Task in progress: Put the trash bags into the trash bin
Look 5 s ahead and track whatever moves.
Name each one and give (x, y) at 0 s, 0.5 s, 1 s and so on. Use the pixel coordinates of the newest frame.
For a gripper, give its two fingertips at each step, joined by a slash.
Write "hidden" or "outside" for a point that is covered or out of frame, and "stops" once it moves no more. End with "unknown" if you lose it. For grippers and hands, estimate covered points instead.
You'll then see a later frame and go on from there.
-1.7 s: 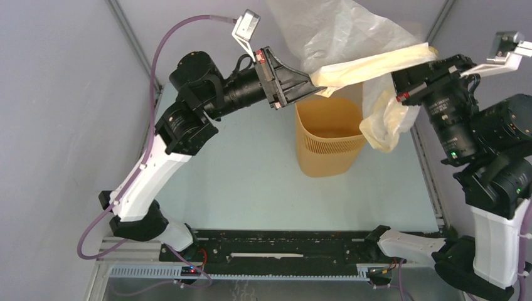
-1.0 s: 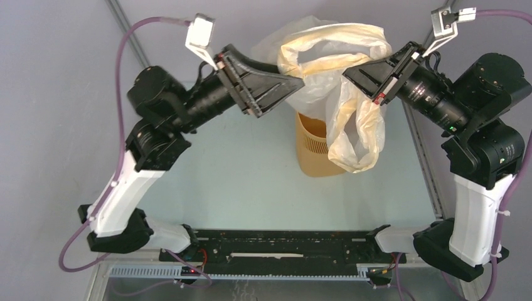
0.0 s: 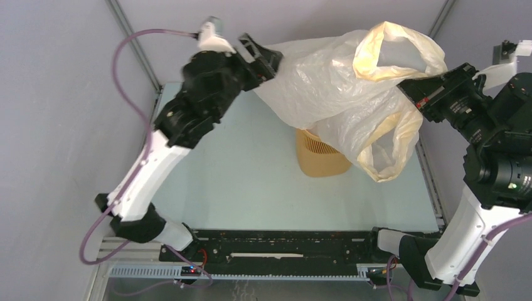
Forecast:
translucent trash bag with yellow rim: (353, 91) (366, 95) (361, 94) (356, 90) (356, 91) (357, 89) (358, 87) (358, 85) (352, 91) (347, 90) (343, 88)
robot's left gripper: (258, 64)/(279, 53) (318, 80)/(334, 73) (331, 122)/(347, 116) (296, 84)/(315, 79) (317, 95)/(338, 95) (322, 125)/(339, 128) (295, 93)/(317, 94) (276, 113)/(293, 114) (289, 112)/(295, 112) (323, 114)/(327, 115) (303, 102)/(313, 106)
robot's right gripper: (401, 81)/(401, 81) (398, 84)/(398, 84) (375, 74)/(375, 74) (376, 73)/(376, 73) (375, 73)/(375, 73) (372, 75)/(372, 75) (371, 62)/(371, 62) (384, 62)/(384, 62) (371, 73)/(371, 73) (364, 73)/(364, 73) (349, 40)/(349, 40)

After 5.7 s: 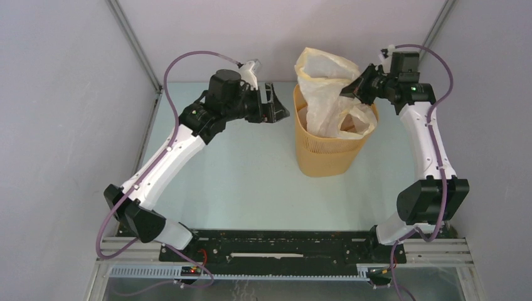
translucent trash bag with yellow rim: (332, 96) (308, 106) (280, 103) (278, 100) (283, 99) (288, 98) (295, 95) stops
orange plastic trash bin: (331, 129) (329, 129) (303, 125) (297, 124) stops
robot's left gripper: (271, 113)/(289, 113) (257, 114)/(272, 110) (232, 113)/(247, 110) (235, 118)/(250, 111) (251, 106)/(262, 91) (241, 102)/(257, 91) (266, 105)/(285, 95) (275, 98)/(286, 81) (271, 90)/(274, 73) (272, 92)/(274, 75) (280, 91)/(282, 72)
robot's right gripper: (338, 93)/(338, 93) (296, 110)/(296, 110) (264, 107)/(264, 107) (273, 93)/(273, 93) (282, 96)/(295, 101) (309, 99)/(318, 97) (312, 94)/(312, 94) (327, 101)/(327, 101) (325, 105)/(325, 105) (330, 106)/(330, 106) (327, 109)/(327, 109)

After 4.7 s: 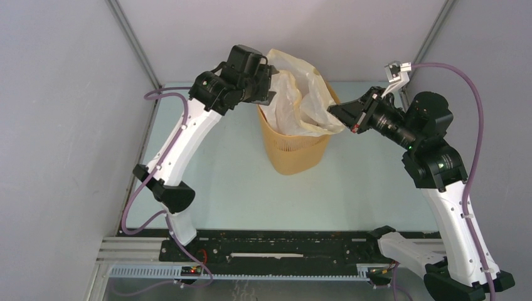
robot's left gripper: (275, 92)/(277, 73) (278, 84)/(279, 66) (282, 82)/(283, 71) (274, 89)/(276, 73) (270, 81)/(270, 81) (269, 76)/(269, 76) (241, 116)/(241, 116) (265, 109)/(274, 97) (278, 81)/(288, 73) (283, 87)/(295, 79) (290, 84)/(294, 81)
robot's right gripper: (329, 108)/(329, 108) (327, 109)/(327, 109) (326, 109)/(326, 109) (326, 107)/(326, 107) (327, 106)/(327, 106) (334, 105)/(334, 105) (338, 113)/(338, 113) stops

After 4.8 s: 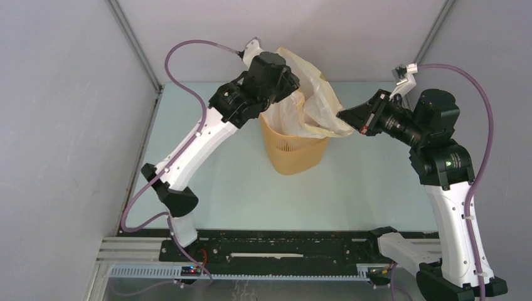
translucent trash bag with yellow rim: (300, 96) (301, 97) (300, 107) (298, 107) stops
robot's left gripper: (286, 87)/(297, 79) (277, 84)/(277, 84) (256, 127)/(256, 127) (254, 134)/(254, 134) (255, 140)/(255, 140) (236, 137)/(249, 133) (228, 114)/(247, 110) (235, 97)/(251, 96) (241, 89)/(249, 88) (239, 94)/(253, 91) (238, 93)/(245, 91)
robot's right gripper: (338, 114)/(338, 114) (343, 110)/(343, 110) (348, 113)/(348, 113) (360, 117)/(360, 117) (354, 120)/(354, 121) (357, 104)/(371, 111) (330, 95)/(345, 88) (323, 79)/(335, 72) (323, 67)/(336, 63) (318, 85)/(333, 74) (317, 78)/(321, 75)

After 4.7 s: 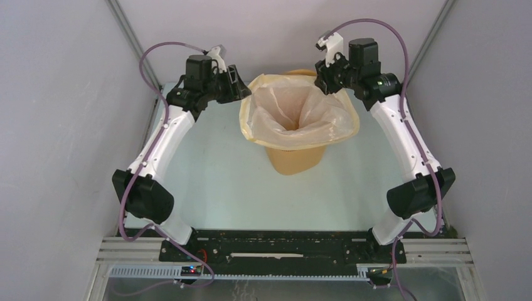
robot's left gripper: (239, 95)/(250, 92) (246, 91)/(247, 91) (245, 88)/(245, 88) (250, 95)/(250, 95) (251, 109)/(251, 109) (235, 114)/(243, 103) (256, 128)/(260, 117) (263, 134)/(264, 132) (263, 143)/(263, 143) (260, 146)/(264, 141) (261, 148)/(264, 145)
robot's right gripper: (316, 83)/(323, 77) (323, 68)/(323, 68) (319, 62)/(319, 62) (320, 73)/(320, 73) (326, 82)/(326, 82) (351, 89)/(359, 102) (340, 123)/(343, 133) (341, 131)/(341, 131) (337, 136)/(338, 137) (350, 93)/(364, 100) (293, 119)/(303, 118)

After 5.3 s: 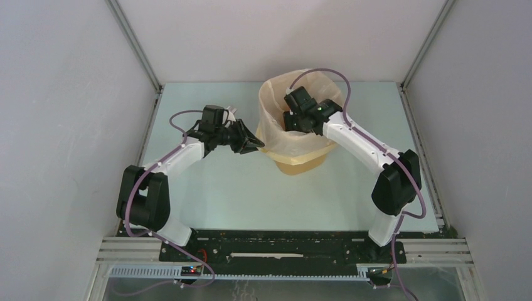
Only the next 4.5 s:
robot's left gripper: (262, 148)/(264, 145) (262, 147)/(264, 145) (262, 146)/(263, 145) (263, 147)/(263, 146) (263, 145)/(264, 144) (263, 145)/(264, 144) (263, 145)/(264, 145) (263, 147)/(264, 145) (244, 152)/(258, 143) (190, 97)/(212, 91)
robot's right gripper: (289, 142)/(297, 141) (295, 116)/(311, 116) (298, 114)/(314, 113) (284, 123)/(299, 121) (281, 130)/(298, 128) (283, 135)/(302, 133) (281, 148)/(299, 146) (278, 114)/(299, 113) (301, 93)/(328, 92) (367, 99)/(396, 98)

